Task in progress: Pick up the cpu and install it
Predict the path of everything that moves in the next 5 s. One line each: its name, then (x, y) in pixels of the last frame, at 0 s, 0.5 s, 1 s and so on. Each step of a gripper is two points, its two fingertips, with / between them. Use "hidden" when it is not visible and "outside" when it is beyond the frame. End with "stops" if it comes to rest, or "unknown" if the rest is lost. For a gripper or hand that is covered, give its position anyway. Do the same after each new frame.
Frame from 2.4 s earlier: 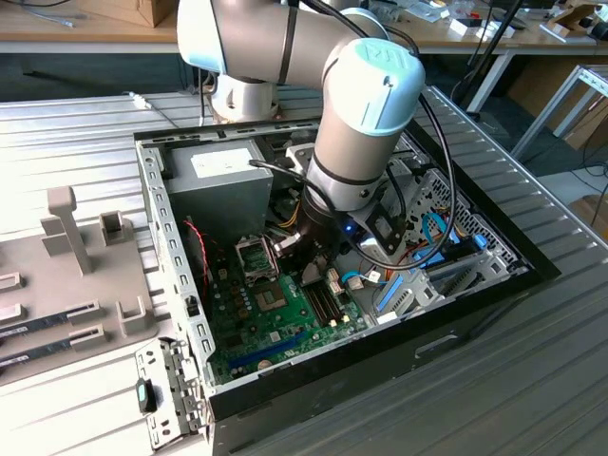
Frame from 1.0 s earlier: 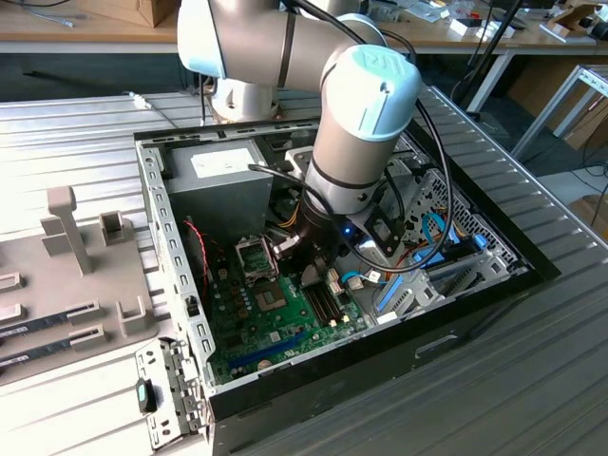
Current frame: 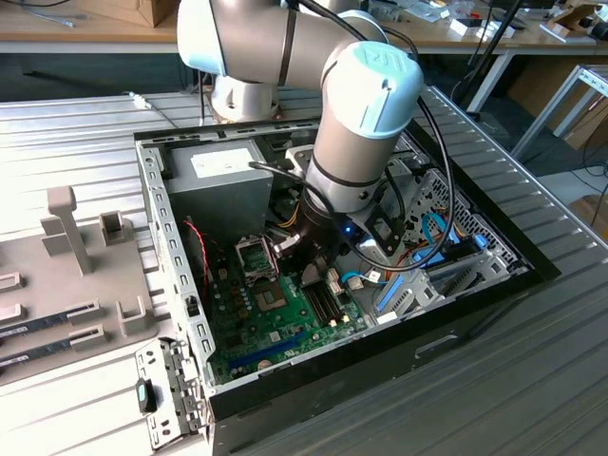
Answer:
cpu chip: (301, 282) (301, 282) (301, 282) (300, 282) (297, 283) (290, 285) (281, 289) (272, 293) (267, 296) stops
gripper: (319, 270)/(297, 278) (320, 269)/(297, 277) (320, 269)/(297, 277) (319, 269)/(297, 277) (316, 270)/(294, 279) (307, 273)/(283, 282) (298, 277)/(274, 286) (288, 282)/(263, 290) (282, 285)/(258, 294) (283, 289)/(258, 297) (285, 293)/(260, 301)

